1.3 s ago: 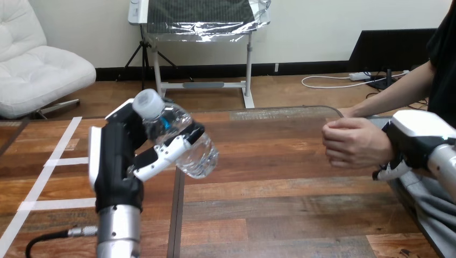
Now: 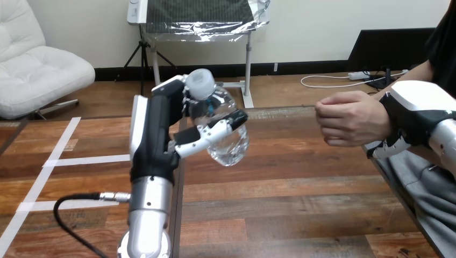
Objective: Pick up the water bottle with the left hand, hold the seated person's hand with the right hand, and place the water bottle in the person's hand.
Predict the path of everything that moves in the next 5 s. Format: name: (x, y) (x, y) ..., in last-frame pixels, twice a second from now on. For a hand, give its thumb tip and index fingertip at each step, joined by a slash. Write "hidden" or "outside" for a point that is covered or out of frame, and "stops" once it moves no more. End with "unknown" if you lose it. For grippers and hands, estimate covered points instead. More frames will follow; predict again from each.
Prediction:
clear plastic water bottle: (217, 120) (230, 119) (243, 119) (256, 118) (268, 115) (279, 109) (281, 113) (288, 113) (295, 113) (300, 112) (306, 111)
left robot hand: (245, 115)/(197, 83) (259, 115)/(212, 82) (272, 116)/(226, 81) (286, 116)/(241, 80) (298, 112)/(253, 74) (312, 109)/(266, 71) (315, 113)/(269, 75) (321, 113)/(276, 75) (328, 114)/(283, 75) (334, 114)/(289, 74) (340, 117)/(296, 70)
right robot hand: (368, 154)/(363, 108) (362, 154)/(356, 104) (355, 153)/(349, 100) (348, 153)/(342, 97) (338, 155)/(332, 98) (331, 157)/(324, 98) (332, 159)/(325, 99) (336, 160)/(327, 100) (341, 161)/(330, 100) (344, 162)/(330, 99) (343, 163)/(326, 92)
person's left hand: (319, 103)/(319, 113) (311, 101)/(309, 123) (302, 99)/(298, 134) (294, 97)/(287, 145) (289, 99)/(274, 153) (280, 102)/(264, 155) (277, 108)/(264, 142) (284, 108)/(270, 142) (290, 108)/(276, 143) (295, 107)/(280, 142) (301, 106)/(286, 142)

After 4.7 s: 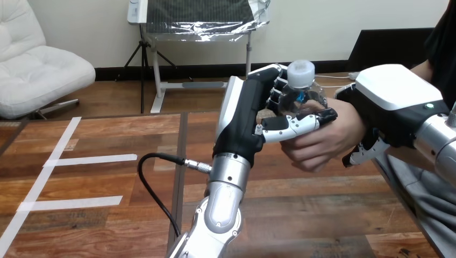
clear plastic water bottle: (302, 111) (309, 110) (312, 111) (312, 122) (311, 134) (309, 148) (309, 159) (320, 163) (329, 169) (340, 176) (348, 185)
left robot hand: (336, 113)/(291, 73) (343, 120)/(299, 68) (363, 120)/(316, 48) (364, 119)/(315, 47) (364, 119)/(314, 45) (356, 120)/(312, 49) (328, 121)/(301, 67) (291, 125)/(274, 81) (250, 129)/(237, 85) (211, 134)/(203, 86) (185, 147)/(180, 103)
right robot hand: (345, 162)/(330, 98) (342, 163)/(323, 88) (336, 167)/(319, 76) (335, 171)/(316, 83) (335, 176)/(314, 90) (332, 173)/(307, 92) (316, 160)/(304, 72) (298, 143)/(302, 57) (296, 119)/(304, 45) (294, 125)/(299, 55) (289, 136)/(290, 71)
person's left hand: (297, 106)/(281, 142) (304, 106)/(289, 142) (309, 111)/(295, 148) (304, 119)/(293, 152) (299, 127)/(291, 157) (295, 136)/(289, 163) (299, 146)/(293, 170) (306, 157)/(302, 176) (313, 163)/(309, 180) (321, 167)/(315, 188) (321, 172)/(323, 195)

